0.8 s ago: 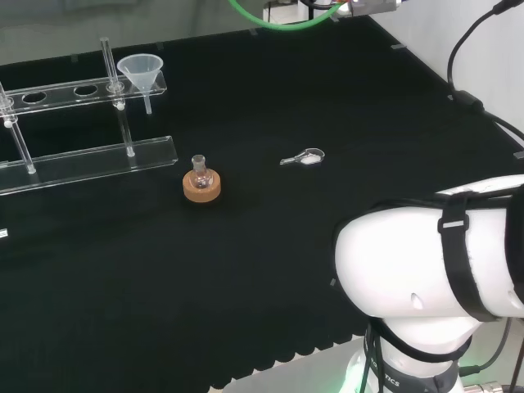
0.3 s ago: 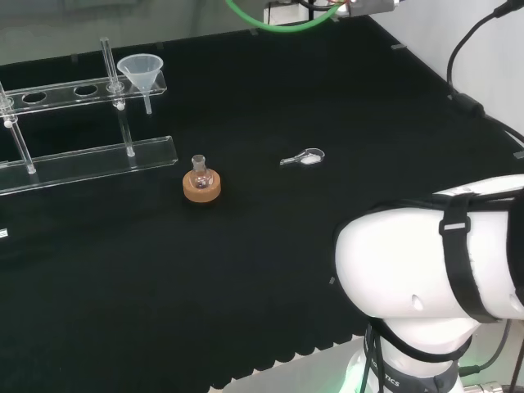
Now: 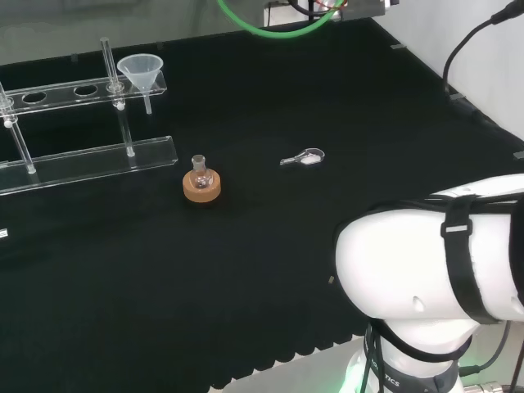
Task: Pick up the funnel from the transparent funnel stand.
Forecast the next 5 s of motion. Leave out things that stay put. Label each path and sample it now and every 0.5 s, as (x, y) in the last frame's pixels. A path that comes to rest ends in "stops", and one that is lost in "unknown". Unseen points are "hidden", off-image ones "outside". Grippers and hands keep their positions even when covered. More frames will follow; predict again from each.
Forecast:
robot's hand: outside outside outside outside outside (139, 1) (123, 22) (117, 42) (120, 59) (123, 68) (121, 65)

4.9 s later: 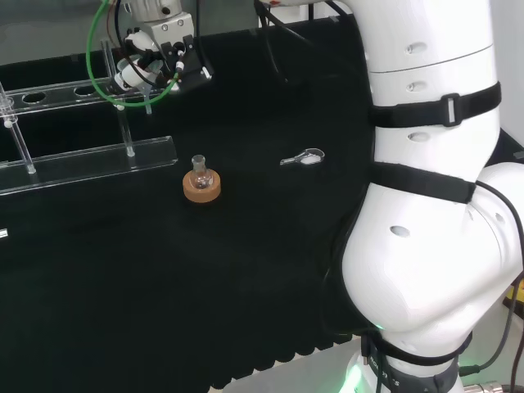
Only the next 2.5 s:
translucent plastic funnel: (142, 75) (140, 71) (138, 66) (139, 29) (167, 11) (197, 14)
robot's hand: (121, 63) (122, 73) (127, 70) (127, 21) outside (182, 14)

